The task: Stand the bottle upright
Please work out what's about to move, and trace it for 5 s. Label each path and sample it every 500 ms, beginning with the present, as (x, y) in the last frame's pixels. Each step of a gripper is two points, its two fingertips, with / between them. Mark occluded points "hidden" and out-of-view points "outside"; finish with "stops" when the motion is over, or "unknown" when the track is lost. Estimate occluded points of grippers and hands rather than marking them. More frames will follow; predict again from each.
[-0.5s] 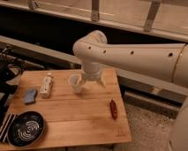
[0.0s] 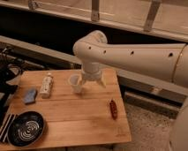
robot's right gripper: (80, 87)/(103, 87) (80, 87)/(103, 87) (80, 87)/(103, 87) (80, 87)/(103, 87) (79, 86)/(102, 85) (78, 85)/(101, 84) (77, 84)/(100, 83) (76, 83)/(98, 81) (75, 81)/(97, 80) (71, 79)/(93, 77) (71, 79)/(93, 76)

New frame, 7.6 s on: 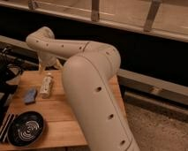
robot's right gripper: (41, 75)/(61, 71) (42, 71)/(61, 69) (40, 68)/(59, 68) (41, 71)/(60, 70) (38, 72)/(58, 70) (38, 72)/(57, 69) (38, 72)/(56, 70) (37, 75)/(56, 73) (37, 77)/(56, 74) (38, 76)/(56, 74) (42, 76)/(59, 74)

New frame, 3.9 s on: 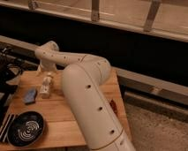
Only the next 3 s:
robot's right gripper: (38, 76)/(56, 74) (38, 77)/(56, 74) (41, 76)/(59, 74) (42, 76)/(58, 74) (40, 79)/(56, 77) (43, 79)/(52, 77) (47, 77)/(48, 77)

